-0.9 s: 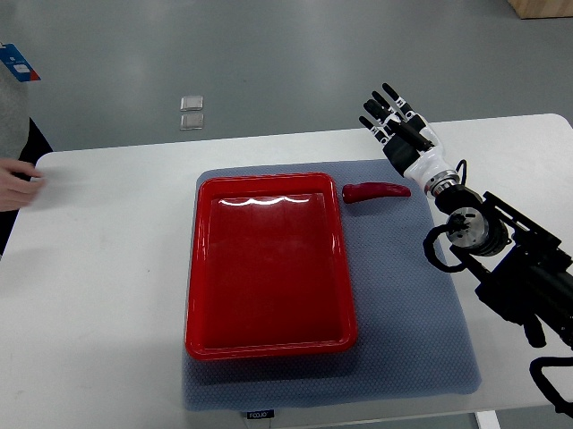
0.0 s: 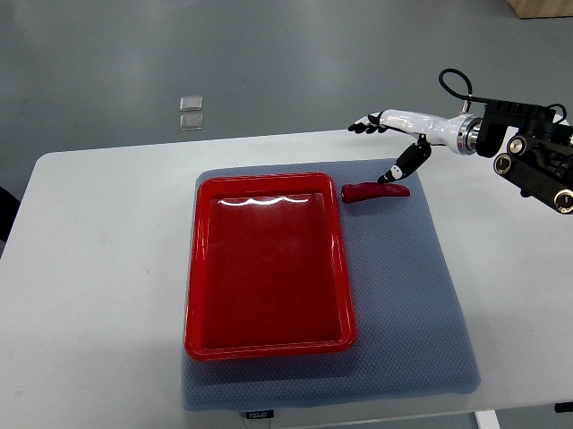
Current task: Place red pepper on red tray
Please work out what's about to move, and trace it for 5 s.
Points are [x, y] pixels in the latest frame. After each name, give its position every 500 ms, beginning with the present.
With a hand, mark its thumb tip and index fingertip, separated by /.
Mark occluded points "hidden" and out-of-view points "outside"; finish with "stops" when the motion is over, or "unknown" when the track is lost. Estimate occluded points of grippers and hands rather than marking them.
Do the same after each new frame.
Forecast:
red pepper: [374, 191] [374, 191] [374, 191] [373, 195] [371, 200] [368, 202] [373, 197] [380, 174] [336, 172] [269, 194] [242, 243]
white and black robot hand (right): [381, 181]/[350, 129] [378, 188]/[351, 149] [375, 196]/[352, 169] [372, 200]/[354, 182] [369, 201]/[355, 189] [367, 203]/[352, 192] [372, 197]/[358, 187] [380, 174]/[366, 164] [339, 171]/[323, 162] [274, 191]/[256, 183] [245, 241]/[227, 233]

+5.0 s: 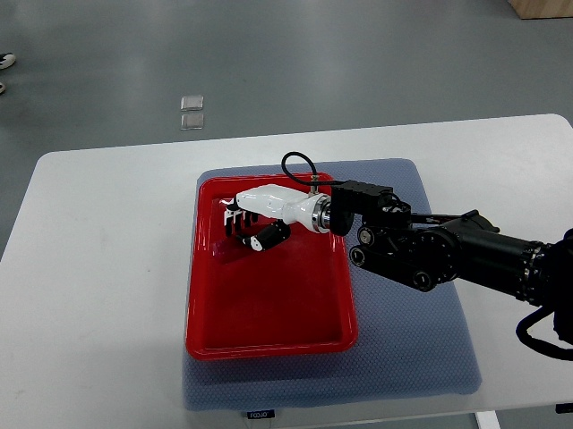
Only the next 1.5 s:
white and black robot hand (right): [245, 241]/[227, 233] [257, 242]/[225, 213] [324, 164]/[306, 127] [391, 86]/[387, 42]

